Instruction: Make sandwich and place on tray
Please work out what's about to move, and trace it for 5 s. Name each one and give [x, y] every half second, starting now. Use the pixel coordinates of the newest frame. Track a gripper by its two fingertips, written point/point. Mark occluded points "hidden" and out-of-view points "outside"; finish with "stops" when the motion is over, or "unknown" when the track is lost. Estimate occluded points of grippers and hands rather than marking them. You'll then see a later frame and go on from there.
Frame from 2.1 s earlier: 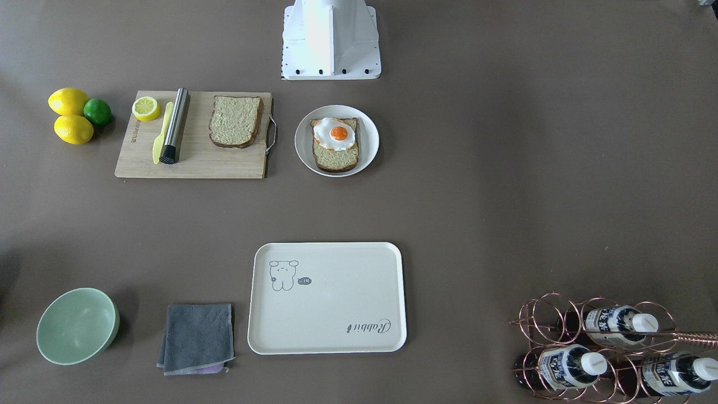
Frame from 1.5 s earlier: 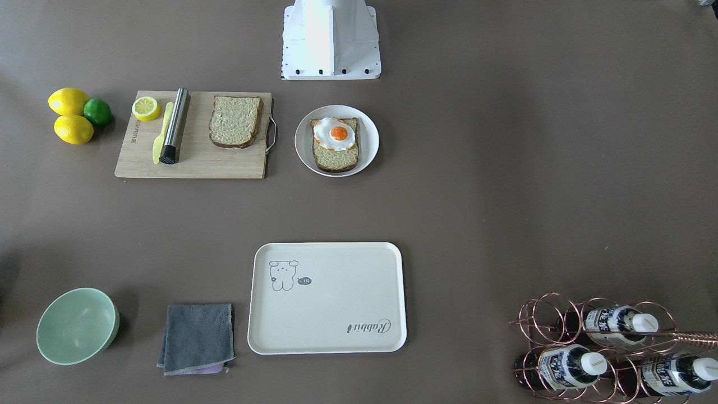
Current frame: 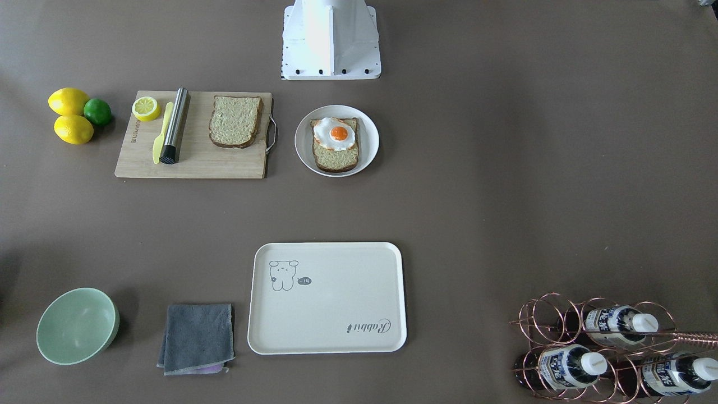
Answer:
robot's left gripper: outside outside outside outside outside outside outside outside outside/[690, 151] [651, 203]/[600, 181] [573, 200]/[528, 179]

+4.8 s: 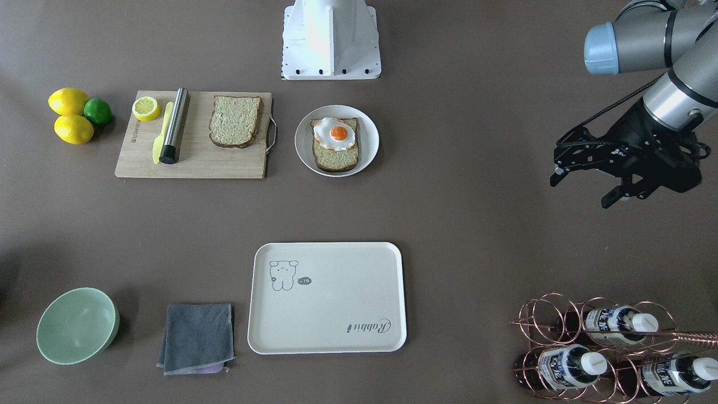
robot's left gripper: [603, 204]/[555, 184] [547, 201]/[505, 177] [517, 202]/[476, 181] [511, 197]/[471, 182] [490, 193]/[451, 182] [485, 192]/[447, 182] stops
robot's right gripper: outside outside [51, 162]/[10, 169] [148, 155]/[111, 167] [215, 140]/[181, 150] [219, 122]/[189, 133] [225, 116]/[196, 126] [230, 116]/[203, 124] [229, 117]/[203, 124] [228, 121]/[212, 125] [220, 124]/[218, 124]

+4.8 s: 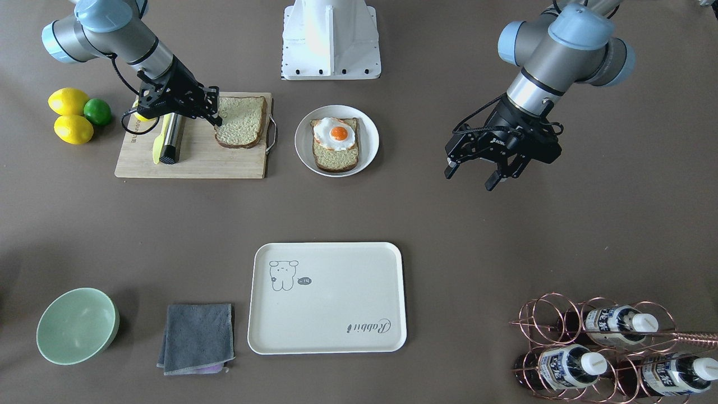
plain bread slice: [240, 121] [234, 117] [244, 115] [280, 117] [312, 122] [329, 130] [335, 132] stops
robot's left gripper: [486, 189]/[448, 178] [483, 189]/[446, 178] [485, 189]/[448, 178] [488, 188]/[451, 178] [488, 187]/[451, 176] [488, 188]/[451, 177] [489, 188]/[452, 177] [489, 188]/[452, 177] [488, 188]/[452, 177] [480, 186]/[442, 175] [427, 171]/[392, 160]
robot's right gripper: [221, 124]/[218, 125] [216, 119]/[215, 120] [212, 110]/[210, 111] [256, 112]/[255, 113] [293, 120]/[292, 120] [308, 130]/[307, 130] [315, 133]/[314, 133] [318, 132]/[317, 132] [323, 131]/[304, 136] [320, 123]/[293, 130] [278, 151]/[246, 151]

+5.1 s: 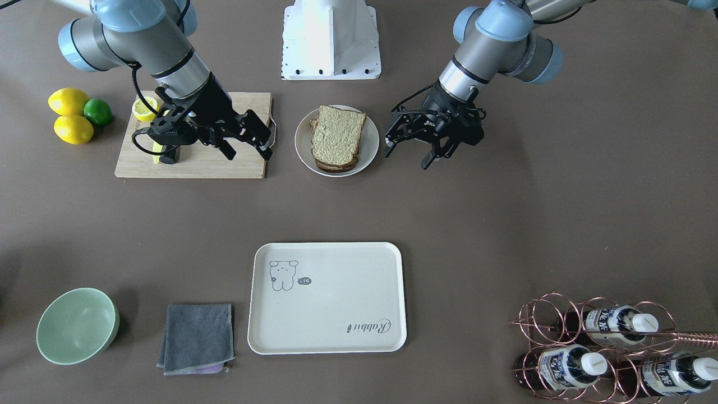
plain bread slice: [338, 137] [338, 137] [338, 137] [338, 137] [338, 137] [338, 137] [338, 137] [338, 137] [336, 137] [332, 138] [322, 147]
round white plate: [337, 140] [337, 140] [337, 140] [337, 140] [337, 140] [337, 140] [337, 140] [337, 140] [335, 141] [332, 141] [322, 150]
brown-crusted bread slice: [335, 145] [335, 145] [335, 145] [335, 145] [335, 145] [335, 145] [335, 145] [335, 145] [334, 145] [330, 146] [320, 154]
robot's left gripper: [422, 169]/[387, 158] [395, 152]/[362, 141] [389, 151]/[360, 141] [383, 155]/[367, 150] [380, 152]/[365, 147] [380, 152]/[366, 147] [379, 151]/[366, 147] [380, 153]/[367, 149] [374, 152]/[371, 151] [371, 151]/[370, 151] [366, 155]/[365, 155]
robot's right gripper: [270, 157]/[236, 157] [197, 195]/[154, 191] [150, 200]/[103, 198] [127, 199]/[79, 200] [88, 200]/[38, 203] [77, 200]/[26, 203] [71, 200]/[20, 203] [67, 202]/[16, 204] [65, 203]/[14, 205] stops

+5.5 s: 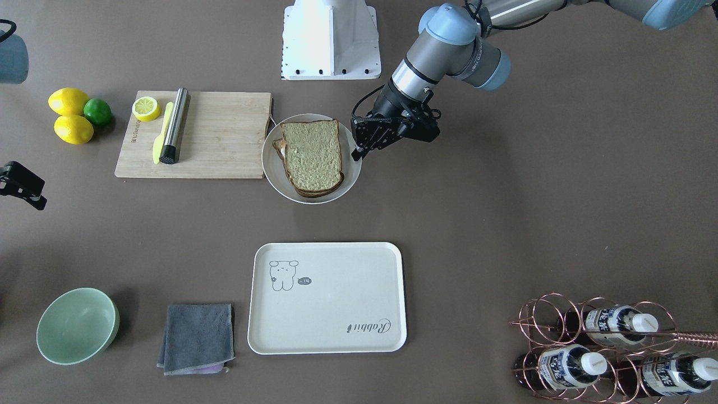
plain bread slice: [312, 155] [319, 187] [325, 220] [331, 253] [333, 286] stops
round white plate: [312, 158] [318, 192] [325, 225] [330, 258] [333, 292] stops
brown-crusted bread slice: [310, 163] [316, 195] [321, 228] [327, 260] [331, 293] stops
fried egg: [305, 151] [310, 185] [314, 218] [319, 252] [322, 285] stops
robot's left gripper: [356, 161]/[355, 161] [355, 171]/[355, 171] [362, 199]/[361, 199] [377, 242]/[377, 242] [376, 266]/[375, 266] [368, 263]/[367, 263] [371, 265]/[370, 265] [372, 266]/[372, 267] [381, 261]/[364, 270] [392, 258]/[363, 273] [427, 259]/[391, 268]
robot's right gripper: [43, 205]/outside outside outside outside outside outside outside stops

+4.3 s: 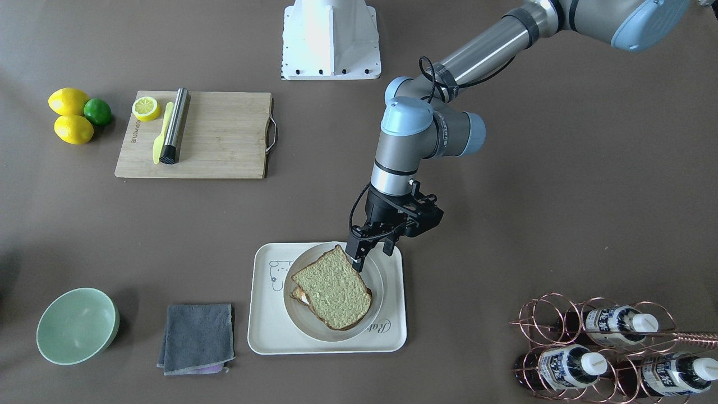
robot's left gripper: [385, 259]/[362, 272] [405, 257]/[373, 271] [454, 261]/[418, 267] [538, 245]/[497, 244] [634, 233]/[592, 232] [715, 213]/[675, 208] outside outside outside outside outside

